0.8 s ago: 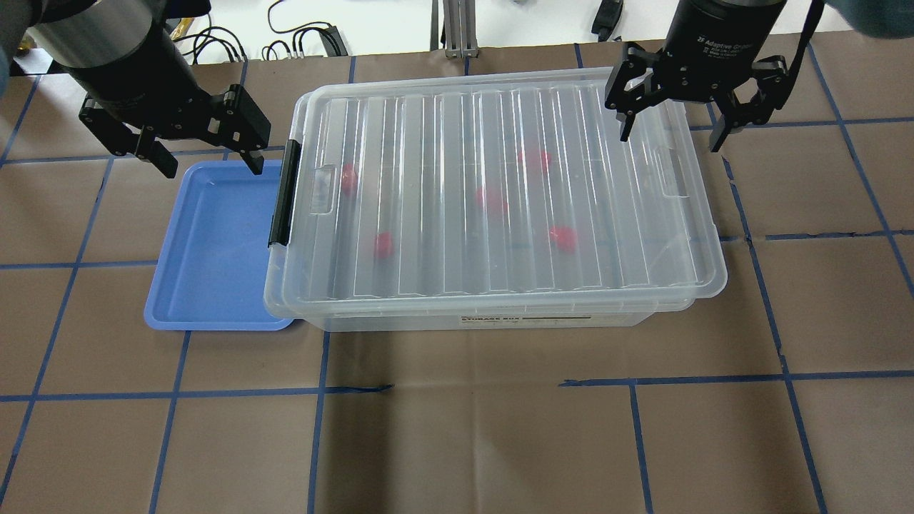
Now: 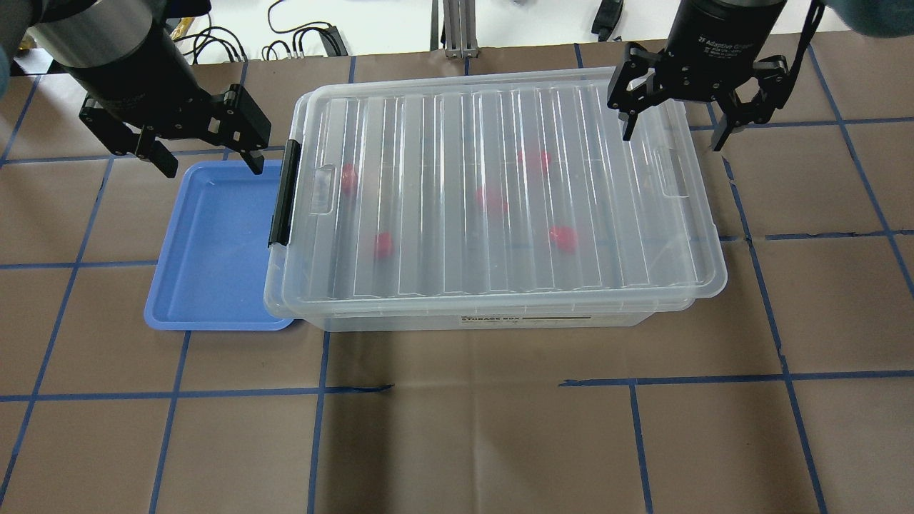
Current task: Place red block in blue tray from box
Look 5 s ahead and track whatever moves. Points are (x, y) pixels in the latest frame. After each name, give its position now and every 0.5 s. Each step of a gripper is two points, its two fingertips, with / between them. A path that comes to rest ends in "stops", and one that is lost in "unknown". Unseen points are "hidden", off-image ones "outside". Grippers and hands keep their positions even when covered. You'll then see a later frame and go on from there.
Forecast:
clear plastic box lid: (496, 184) (496, 184) (496, 184) (496, 184) (496, 184) (496, 184) (506, 183) (545, 182) (587, 181) (633, 181) (652, 181)
robot's left gripper: (178, 171)/(257, 168) (177, 171)/(257, 168) (178, 171)/(257, 168) (178, 171)/(258, 168) (178, 172)/(258, 169) (178, 172)/(258, 169) (178, 172)/(258, 169) (180, 171)/(259, 169) (189, 167)/(262, 178) (219, 162)/(272, 195) (250, 165)/(266, 218)
robot's right gripper: (629, 136)/(710, 146) (639, 134)/(721, 145) (696, 127)/(777, 138) (691, 162)/(761, 173) (677, 186)/(741, 193) (687, 195)/(751, 197) (699, 195)/(763, 194) (732, 191)/(795, 186) (784, 189)/(849, 183) (833, 190)/(899, 184) (857, 192)/outside

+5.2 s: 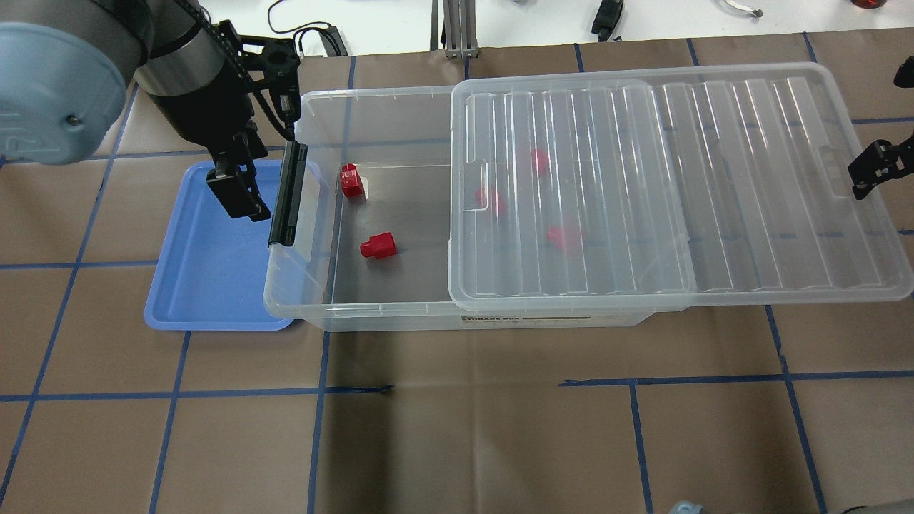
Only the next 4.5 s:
robot's left gripper: (259, 160)/(263, 216) (293, 159)/(286, 212) (347, 174)/(340, 221) (369, 193)/(362, 236) (374, 211)/(368, 249) (374, 227)/(372, 241) (358, 206)/(358, 207) (323, 163)/(323, 164) (278, 160)/(280, 181) (226, 144)/(271, 190)
robot's right gripper: (862, 192)/outside (879, 176)/outside (826, 141)/(909, 143) (698, 129)/(780, 142) (626, 143)/(708, 154) (626, 143)/(707, 152) (628, 142)/(708, 151) (628, 143)/(709, 153) (648, 152)/(727, 161) (781, 168)/(855, 177)

